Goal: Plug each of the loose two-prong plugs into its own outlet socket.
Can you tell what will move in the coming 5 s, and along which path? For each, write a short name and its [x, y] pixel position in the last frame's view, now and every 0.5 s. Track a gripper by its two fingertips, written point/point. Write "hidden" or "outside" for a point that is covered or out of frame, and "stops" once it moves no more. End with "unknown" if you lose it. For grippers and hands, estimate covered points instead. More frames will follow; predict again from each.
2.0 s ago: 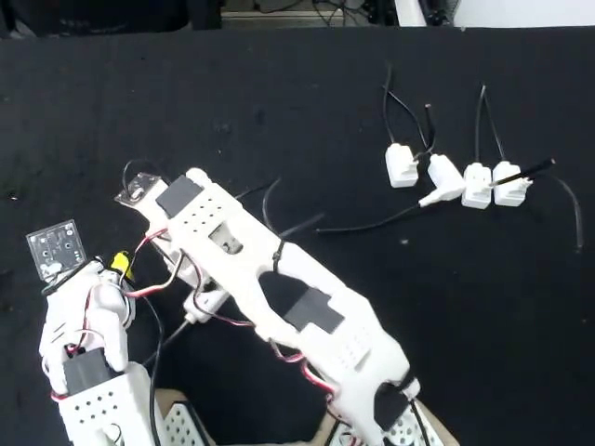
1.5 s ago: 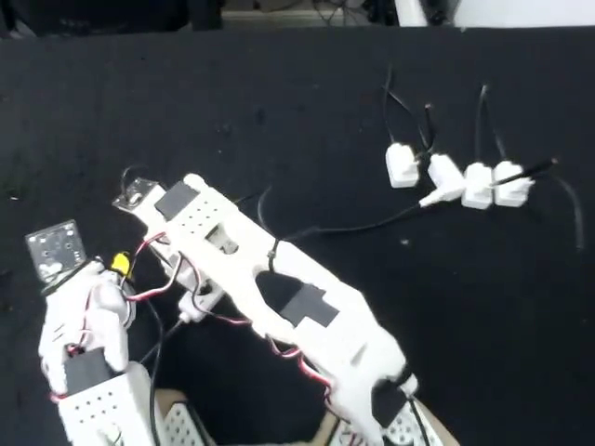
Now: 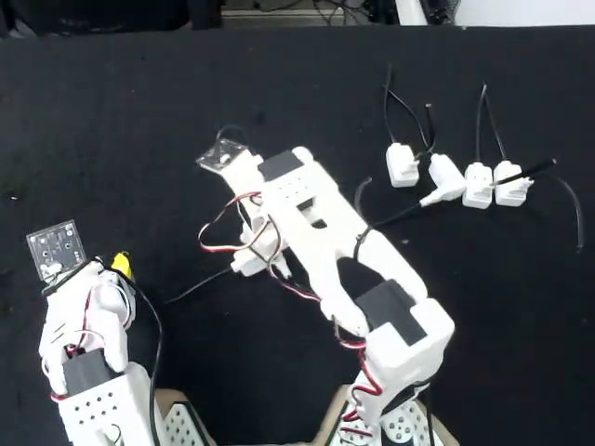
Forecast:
white outlet socket with black cord: [259, 252] [263, 258] hidden [362, 161] [378, 156] [366, 163] stops
white two-prong plug with black cord: [244, 264] [241, 269] [247, 257] [322, 195] [354, 171] [345, 177] stops
left gripper: [119, 256]/[125, 254] [119, 256]/[125, 254] [119, 256]/[125, 254] [119, 256]/[125, 254] [119, 256]/[125, 254] [119, 256]/[125, 254] [119, 256]/[125, 254] [112, 263]/[119, 261] [110, 269]/[116, 267] [129, 258]/[136, 257] [129, 258]/[136, 257]
right gripper: [251, 241]/[272, 257] [261, 247]/[275, 271] [271, 236]/[286, 256] [339, 169]/[363, 171] [367, 153]/[392, 151] [355, 159]/[380, 156] [355, 147]/[387, 146] [361, 143]/[396, 142] [367, 181]/[399, 180] [374, 256]/[401, 258] [369, 271]/[394, 272]

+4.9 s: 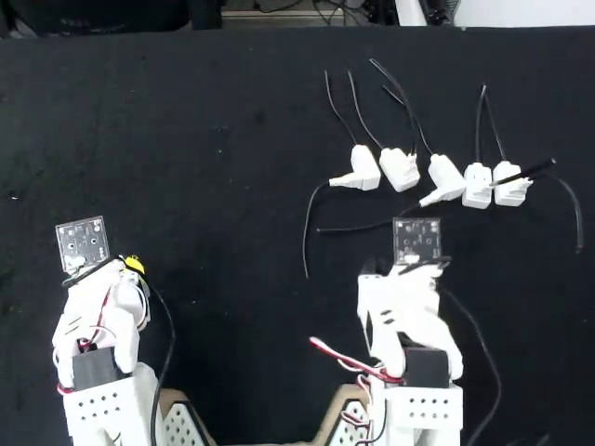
left gripper: [129, 258]/[136, 257] [128, 255]/[136, 254] [139, 254]/[146, 252] [165, 253]/[172, 252] stops
right gripper: [369, 265]/[394, 267] [370, 297]/[394, 295] stops

